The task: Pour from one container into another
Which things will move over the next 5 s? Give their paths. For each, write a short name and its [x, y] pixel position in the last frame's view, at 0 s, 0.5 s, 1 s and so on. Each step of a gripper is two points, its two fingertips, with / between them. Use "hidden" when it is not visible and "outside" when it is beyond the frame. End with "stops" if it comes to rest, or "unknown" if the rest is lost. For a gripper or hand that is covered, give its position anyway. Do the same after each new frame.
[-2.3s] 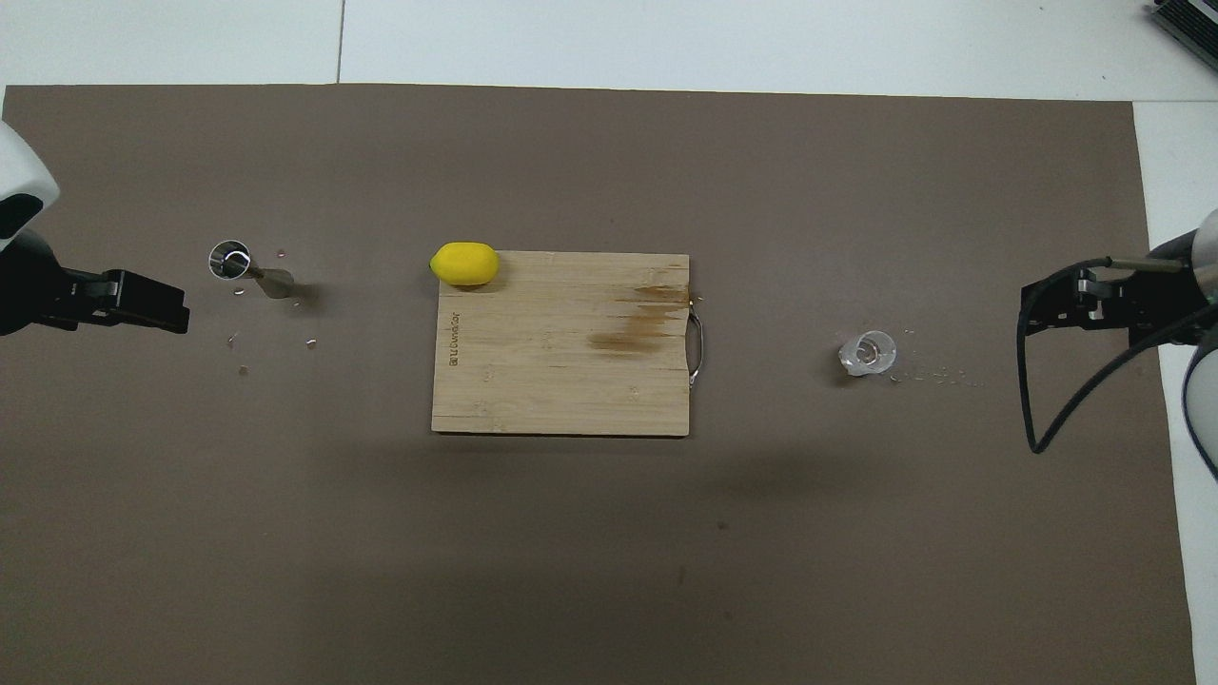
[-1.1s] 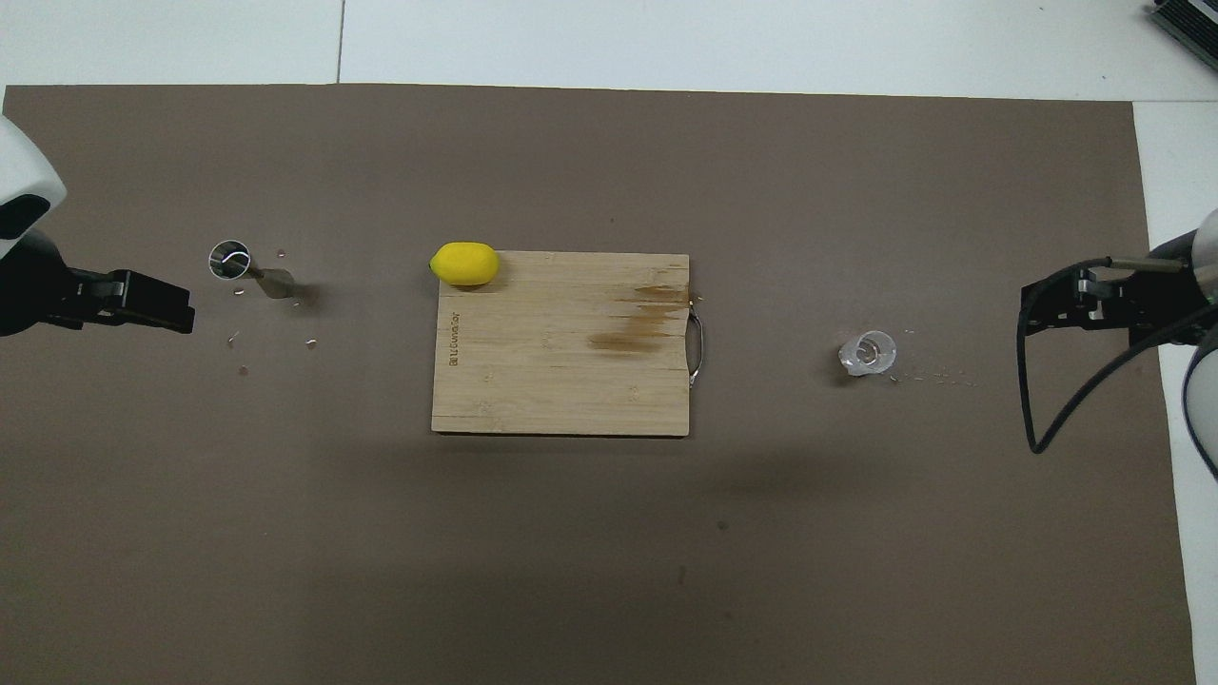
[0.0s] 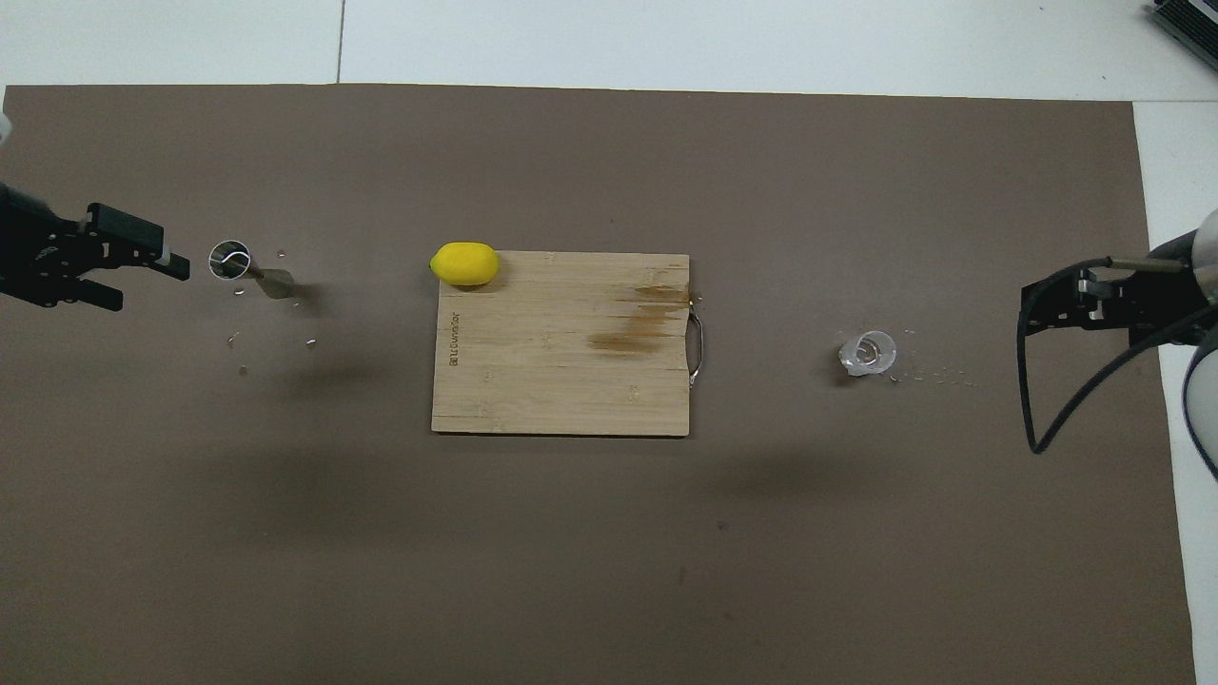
metal jigger: [251, 270] [251, 270] [251, 270] [251, 270] [251, 270] [251, 270] [251, 270] [251, 269] [266, 257] [322, 246] [447, 242]
robot's left gripper: [181, 269]/[118, 299] [149, 253]/[126, 325] [178, 242]/[180, 317] [183, 241]/[198, 310] [188, 225]/[208, 291] [212, 221]/[231, 287] [222, 224]/[241, 287] [232, 234]/[246, 279] [239, 239]/[248, 274] [309, 215]/[314, 257] [439, 204]/[443, 247]

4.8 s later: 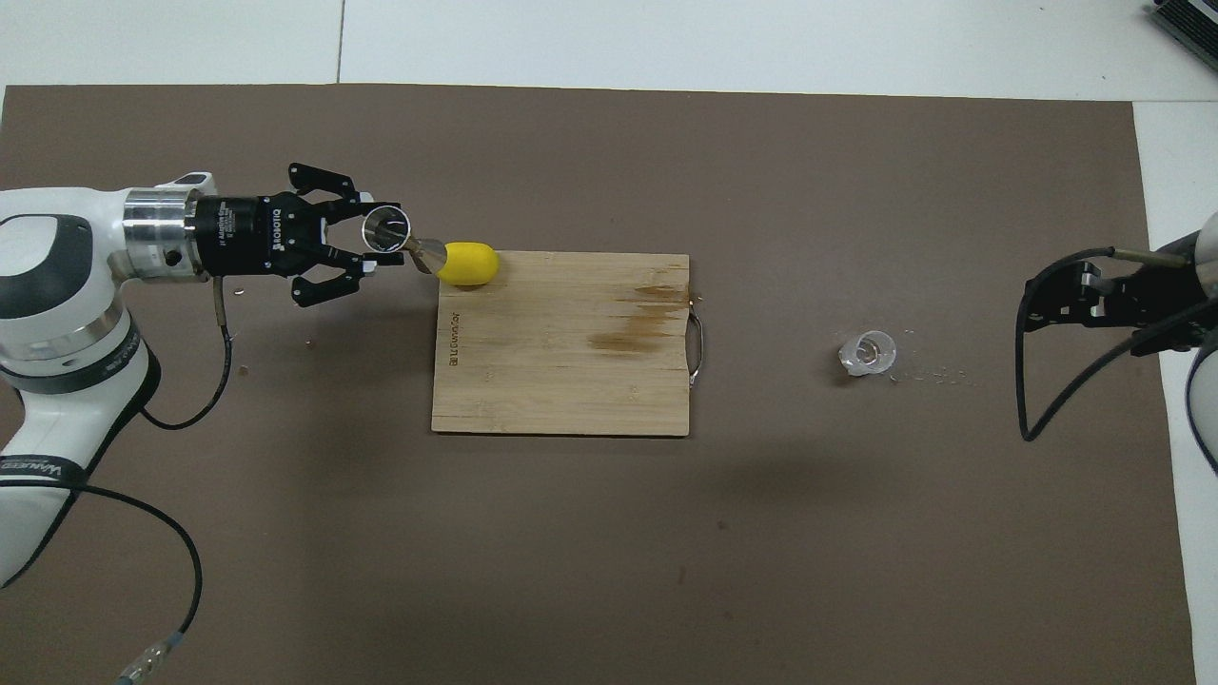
metal jigger: [403, 240] [550, 247] [623, 271] [630, 287] [642, 301] [638, 304] stops
robot's left gripper: [399, 210]/[401, 253] [551, 213]/[558, 254] [625, 245]/[637, 283] [629, 260]/[642, 296] [642, 276]/[658, 310] [637, 274]/[653, 310] [624, 260]/[653, 324] [585, 224]/[609, 304] [480, 224]/[480, 311] [353, 195]/[331, 279] [260, 187]/[211, 260]
robot's right gripper: [1136, 342]/[1032, 320] [1136, 342]/[1032, 319] [1133, 346]/[1031, 316] [1104, 368]/[1025, 304] [1042, 358]/[998, 277] [997, 350]/[976, 275] [947, 363]/[937, 293] [907, 371]/[897, 306] [891, 387]/[878, 323] [881, 398]/[866, 334] [877, 393]/[864, 333]

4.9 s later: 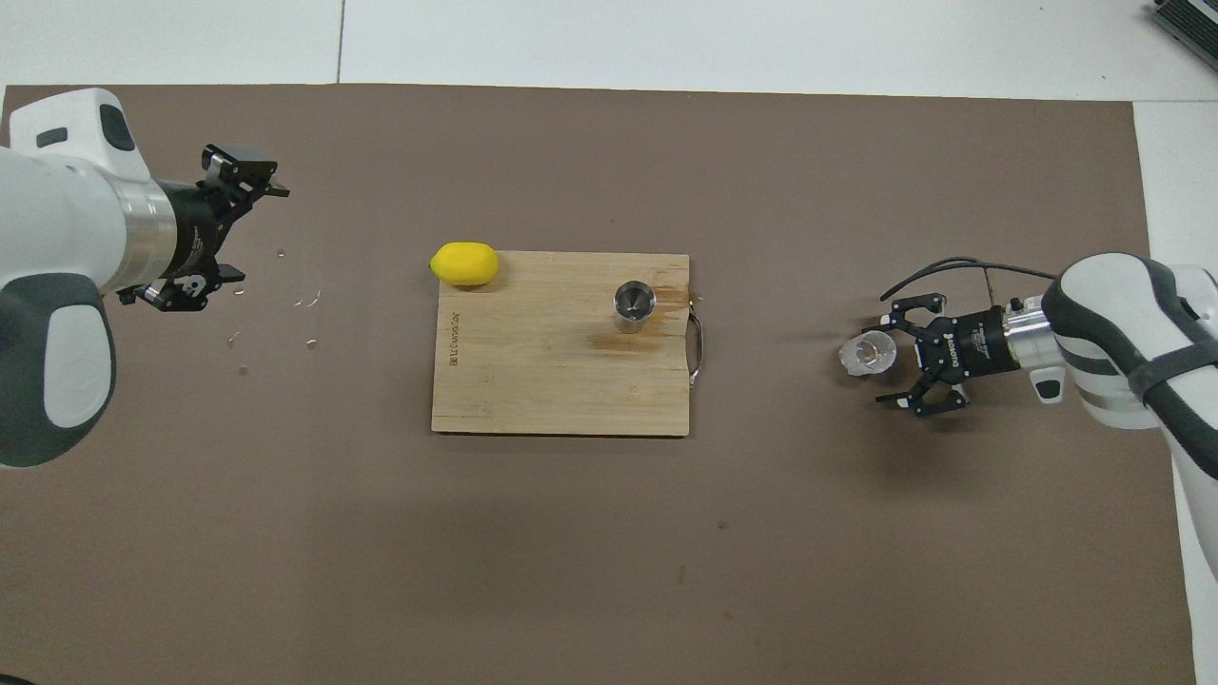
small clear cup: [868, 354] [866, 357] [872, 336] [818, 294] [761, 262] [708, 249] [676, 259] [670, 269] [667, 278] [661, 287] hidden
robot's left gripper: [273, 188]/[233, 266] [249, 241]/[165, 279] [194, 319]/[93, 321] [149, 349]/[42, 346] [126, 352]/[18, 352] stops
robot's right gripper: [878, 394]/[865, 333] [869, 383]/[860, 336] [871, 359]/[867, 323] [815, 314]/[817, 276] [760, 287]/[766, 249] [711, 273]/[718, 234] [688, 278]/[692, 238] [692, 291]/[690, 251] [691, 292]/[686, 252] [689, 300]/[679, 260] [688, 300]/[676, 261]

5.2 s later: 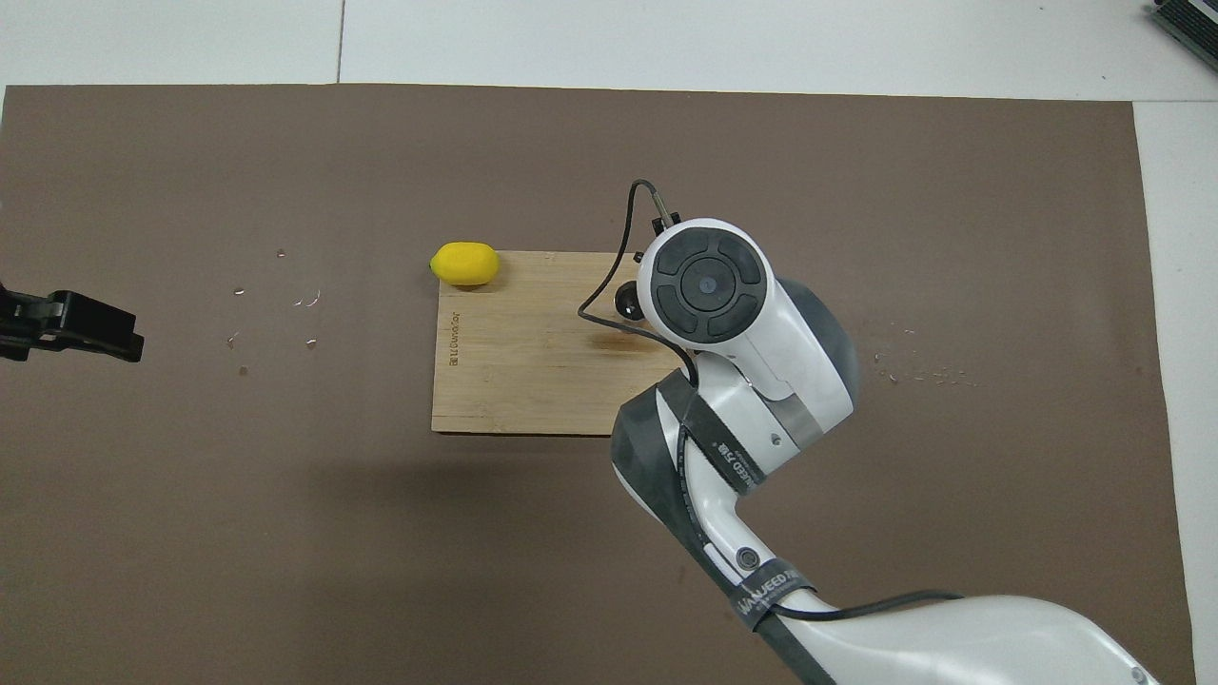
small clear cup: hidden hidden hidden hidden hidden [658, 282] [672, 272] [716, 259] [800, 271] [869, 314] [900, 335]
robot's right gripper: [688, 299]/[676, 260] [687, 296]/[673, 258] [691, 291]/[676, 253] [682, 295]/[667, 257] [685, 291]/[670, 252] [684, 293]/[673, 252] [690, 291]/[685, 250] [720, 278]/[722, 237] [803, 296]/[805, 258] [872, 333]/[870, 297] [899, 352]/[897, 318]

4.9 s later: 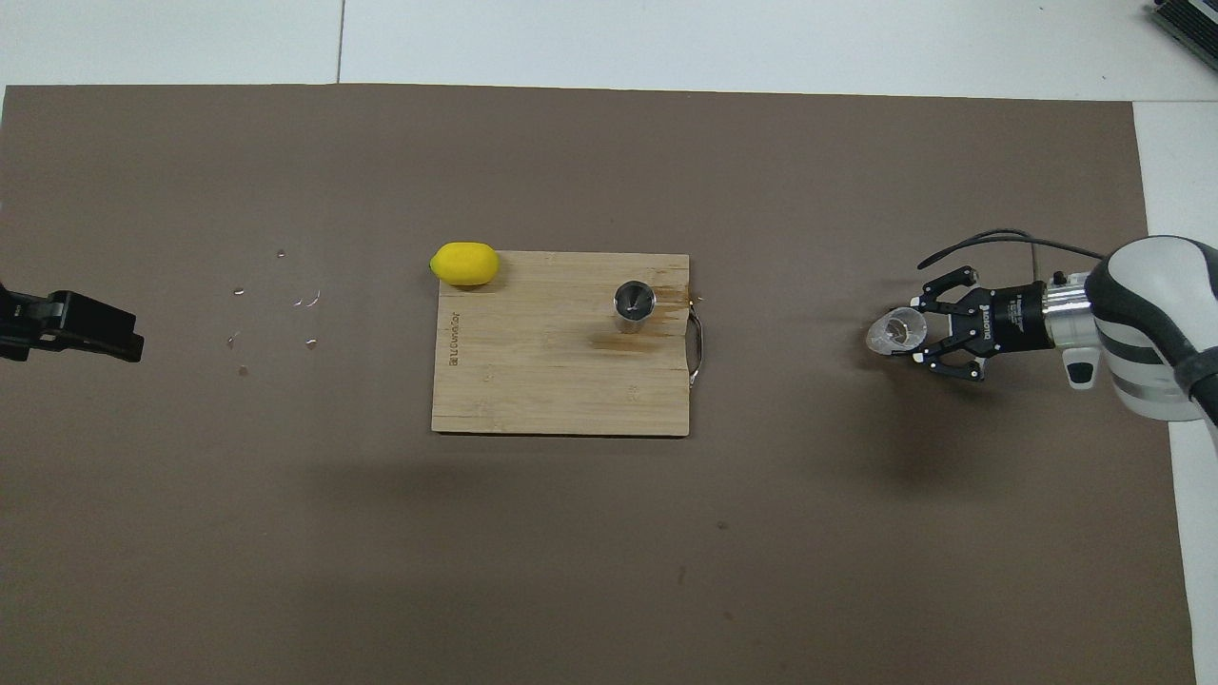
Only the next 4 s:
robot's right gripper: [894, 347]/[892, 313] [903, 355]/[901, 321] [948, 373]/[942, 307] [1036, 381]/[999, 320] [1008, 361]/[939, 331] [1028, 337]/[945, 313] [1114, 307]/[1015, 282] [1123, 317]/[1021, 292] [1107, 317]/[1004, 299]

